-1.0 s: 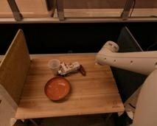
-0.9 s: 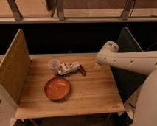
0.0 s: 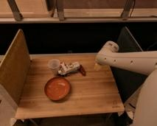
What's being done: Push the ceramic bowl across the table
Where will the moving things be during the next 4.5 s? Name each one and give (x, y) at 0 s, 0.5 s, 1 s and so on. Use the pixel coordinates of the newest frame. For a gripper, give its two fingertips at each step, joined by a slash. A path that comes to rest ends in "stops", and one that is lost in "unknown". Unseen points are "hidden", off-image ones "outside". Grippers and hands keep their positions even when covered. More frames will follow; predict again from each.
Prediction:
orange ceramic bowl: (57, 89) (57, 89) (57, 89) (57, 89) (57, 89) (57, 89) (57, 89) (54, 89) (49, 90) (41, 91)
robot's right gripper: (102, 56)/(96, 70) (102, 56)/(96, 70) (100, 59)/(97, 67) (95, 67)/(95, 68) (86, 75)/(86, 76) (84, 76)/(84, 77) (78, 83)/(78, 84) (72, 87)/(72, 88) (66, 90)/(67, 91) (57, 89)/(57, 89)

